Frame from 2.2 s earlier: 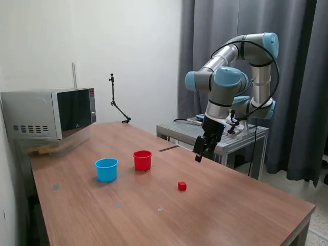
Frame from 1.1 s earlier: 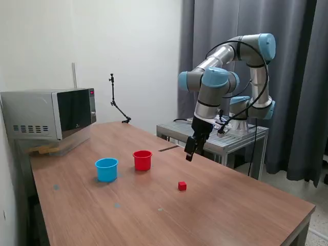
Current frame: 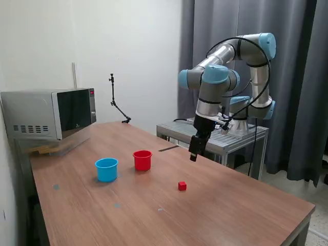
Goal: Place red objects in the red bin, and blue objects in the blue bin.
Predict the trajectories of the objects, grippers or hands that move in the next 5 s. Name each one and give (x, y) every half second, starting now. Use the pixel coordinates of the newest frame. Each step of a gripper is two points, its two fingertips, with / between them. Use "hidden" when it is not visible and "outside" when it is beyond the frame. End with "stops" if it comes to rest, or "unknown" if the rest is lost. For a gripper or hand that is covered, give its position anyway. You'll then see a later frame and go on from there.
gripper: (202, 150)/(194, 160) (213, 158)/(194, 164) (212, 167)/(192, 172) (203, 167)/(183, 172) (202, 172)/(183, 177) (201, 172)/(182, 178) (196, 173)/(176, 177) (194, 175)/(174, 178) (196, 179)/(176, 183) (195, 180)/(175, 183) (194, 183)/(174, 187)

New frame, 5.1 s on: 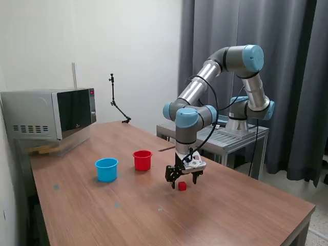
red cube: (182, 186) (182, 186) (182, 186) (182, 186) (182, 186) (177, 181) (167, 163) (160, 143) (154, 138) (149, 139) (146, 139)
gripper: (194, 183)/(174, 187) (193, 183)/(174, 187) (193, 183)/(174, 187) (193, 183)/(173, 187) (183, 188)/(183, 188) (179, 186)/(179, 186) (164, 163)/(164, 163) (159, 142)/(159, 142) (154, 137)/(154, 137) (149, 139)/(149, 139) (144, 140)/(144, 140)

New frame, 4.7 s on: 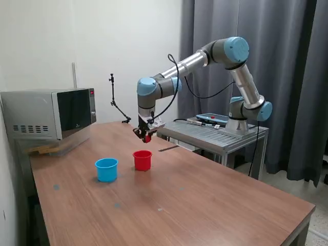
red cube: (147, 139) (145, 139) (144, 150) (145, 152) (148, 149) (149, 147) (147, 147) (146, 146) (147, 147) hidden hidden
gripper: (146, 140)/(146, 140) (144, 140)/(144, 140) (143, 151)/(143, 151) (144, 153)/(144, 153) (148, 149)/(148, 149) (149, 149)/(149, 149) (147, 148)/(147, 148) (145, 147)/(145, 147) (146, 148)/(146, 148) (147, 148)/(147, 148) (155, 144)/(139, 147)

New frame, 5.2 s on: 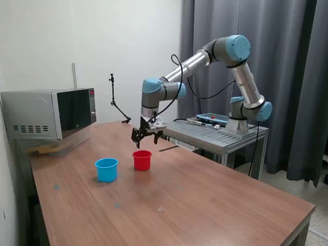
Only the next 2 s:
gripper: (155, 144)/(138, 147) (151, 128)/(137, 132) (152, 97)/(149, 102) (166, 73)/(170, 77) (181, 64)/(191, 64)

